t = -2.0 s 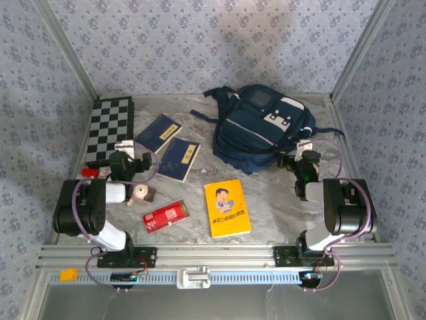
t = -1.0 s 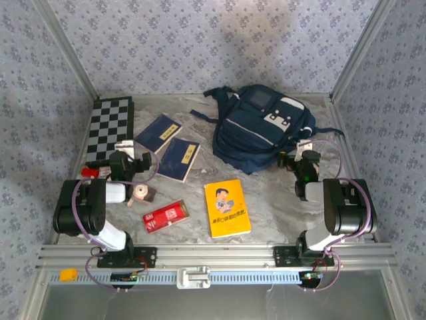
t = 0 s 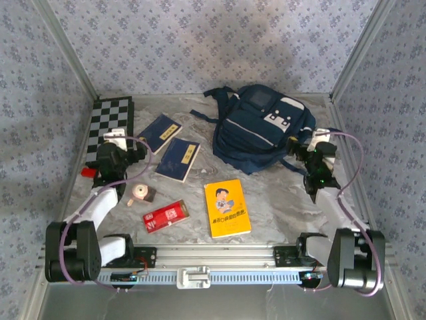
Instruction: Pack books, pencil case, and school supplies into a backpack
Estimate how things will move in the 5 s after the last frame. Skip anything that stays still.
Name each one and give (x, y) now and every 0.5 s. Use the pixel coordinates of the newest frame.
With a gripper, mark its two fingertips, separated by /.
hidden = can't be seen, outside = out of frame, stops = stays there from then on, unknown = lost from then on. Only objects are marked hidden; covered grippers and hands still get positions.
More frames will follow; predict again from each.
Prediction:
navy blue backpack: (261, 128) (260, 128) (258, 127) (252, 127) (245, 126) (245, 126) (258, 124) (264, 127) (257, 129) stops
left gripper: (146, 140)/(146, 151) (168, 140)/(166, 150) (189, 141)/(187, 149) (207, 144)/(204, 151) (224, 147)/(220, 155) (235, 146)/(232, 152) (241, 141)/(240, 144) (238, 132)/(237, 136) (249, 168)/(246, 173) (259, 169)/(257, 174) (269, 170)/(268, 174)
right gripper: (289, 139)/(288, 150) (269, 141)/(269, 150) (249, 143)/(251, 149) (254, 142)/(256, 147) (264, 139)/(266, 143) (264, 141)/(266, 145) (276, 142)/(278, 145) (271, 146)/(273, 149) (268, 150)/(270, 153) stops

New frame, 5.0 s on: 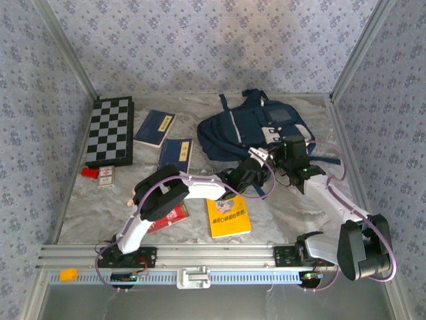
navy blue backpack: (256, 129) (256, 129) (257, 131) (259, 130) (260, 130) (261, 130) (263, 131) (265, 132) (269, 135) (268, 138) (268, 140)
left gripper: (269, 170)/(268, 174) (268, 169)/(267, 173) (258, 171)/(257, 175) (248, 169)/(246, 174) (240, 165)/(238, 169) (238, 162)/(236, 167) (240, 162)/(238, 167) (239, 163)/(237, 168) (232, 166)/(230, 170) (233, 168)/(231, 172) (236, 169)/(234, 173)
right gripper: (269, 151)/(271, 154) (270, 151)/(272, 154) (274, 151)/(276, 154) (281, 148)/(283, 151) (285, 145)/(287, 148) (277, 146)/(280, 153) (262, 150)/(268, 164) (252, 154)/(260, 173) (266, 160)/(270, 169) (272, 156)/(283, 171) (264, 166)/(280, 187)

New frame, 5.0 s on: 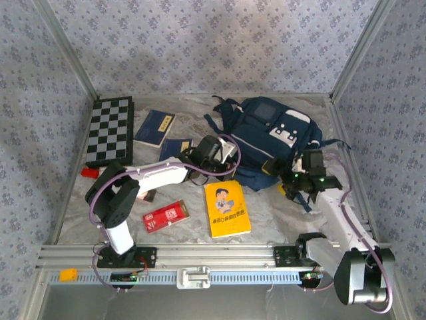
navy blue backpack: (268, 140) (266, 140) (250, 138) (252, 138) (252, 138) (252, 138) (255, 136) stops
left gripper: (236, 169)/(234, 173) (238, 170)/(236, 174) (235, 174)/(233, 177) (235, 171)/(233, 175) (238, 170)/(236, 174) (239, 170)/(237, 174) (231, 163)/(229, 167) (225, 148)/(223, 152) (222, 142)/(220, 148) (218, 166)/(217, 172) (215, 191)/(212, 196)
right gripper: (263, 167)/(280, 189) (255, 164)/(265, 181) (268, 161)/(273, 168) (273, 154)/(285, 167) (253, 158)/(269, 176) (252, 163)/(260, 174) (265, 163)/(268, 169) (271, 163)/(273, 167) (262, 159)/(269, 168) (251, 170)/(256, 178) (238, 194)/(245, 200)

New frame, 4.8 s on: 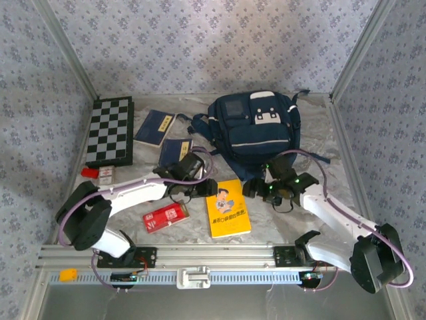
yellow book with cartoon cover: (227, 208) (227, 208) (227, 208) (224, 207) (222, 207) (222, 206) (216, 185) (213, 161) (213, 141) (216, 133) (222, 129)
left gripper: (218, 187)/(216, 191) (211, 196)/(208, 201) (212, 197)/(209, 203) (212, 197)/(209, 202) (212, 197)/(209, 201) (211, 194)/(209, 198) (200, 172)/(199, 176) (198, 159)/(199, 162) (199, 153)/(204, 153) (201, 146)/(201, 149) (206, 143)/(205, 146)
right gripper: (243, 188)/(247, 193) (232, 201)/(242, 208) (228, 203)/(240, 209) (229, 202)/(237, 207) (230, 202)/(235, 206) (233, 202)/(236, 206) (232, 185)/(234, 189) (232, 164)/(234, 168) (233, 145)/(234, 149) (236, 142)/(241, 152) (235, 139)/(245, 153)

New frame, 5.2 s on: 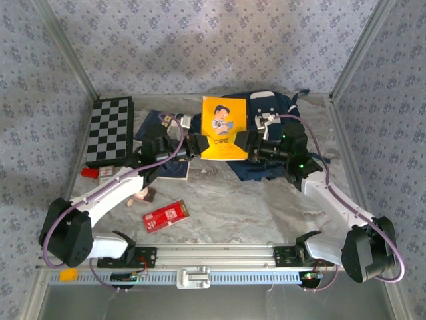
navy blue backpack: (255, 133) (255, 133) (255, 133) (255, 133) (255, 133) (254, 135) (251, 139) (249, 140) stops
yellow book with cartoon cover: (224, 129) (230, 135) (266, 148) (296, 162) (298, 167) (294, 169) (291, 173) (281, 167) (267, 155) (260, 150) (259, 147)
left gripper: (209, 143)/(208, 146) (211, 145)/(210, 149) (227, 145)/(223, 151) (252, 160)/(244, 165) (260, 156)/(253, 160) (259, 147)/(256, 150) (256, 137)/(254, 140) (255, 130)/(253, 133) (255, 124)/(253, 127) (255, 121)/(252, 124) (254, 120)/(251, 124)
right gripper: (234, 139)/(245, 151) (241, 150)/(243, 154) (269, 161)/(271, 165) (293, 173)/(295, 177) (294, 177)/(296, 181) (292, 179)/(294, 183) (290, 183)/(292, 187) (282, 176)/(284, 180) (268, 163)/(270, 167) (265, 157)/(270, 163) (267, 156)/(274, 165)

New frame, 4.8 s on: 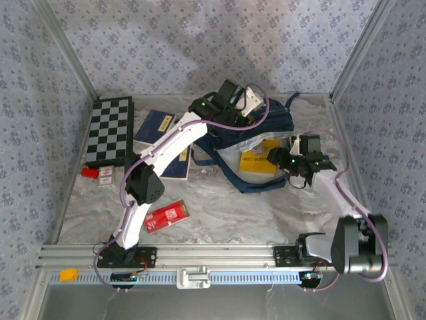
navy blue backpack: (248, 142) (248, 142) (248, 142) (248, 142) (249, 141) (248, 141) (248, 141) (248, 141) (251, 139) (257, 136) (257, 135)
yellow book with cartoon cover: (260, 149) (259, 144) (258, 140) hidden hidden hidden hidden hidden hidden hidden hidden
dark blue book with yellow label: (174, 159) (174, 159) (174, 159) (174, 159) (174, 159) (174, 159) (174, 159) (174, 159) (178, 159) (184, 160) (184, 160)
left gripper: (254, 121)/(252, 124) (254, 120)/(251, 123) (253, 119)/(250, 123) (253, 132)/(248, 135) (254, 148)/(246, 151) (217, 150)/(213, 155) (185, 150)/(180, 157) (171, 152)/(163, 163) (179, 160)/(168, 171) (186, 168)/(180, 173) (184, 168)/(179, 173)
right gripper: (268, 155)/(276, 165) (266, 157)/(272, 165) (265, 158)/(268, 164) (265, 166)/(269, 172) (267, 176)/(270, 181) (243, 181)/(247, 186) (218, 179)/(222, 183) (202, 171)/(205, 175) (202, 158)/(204, 163) (206, 153)/(209, 158) (195, 160)/(199, 166)

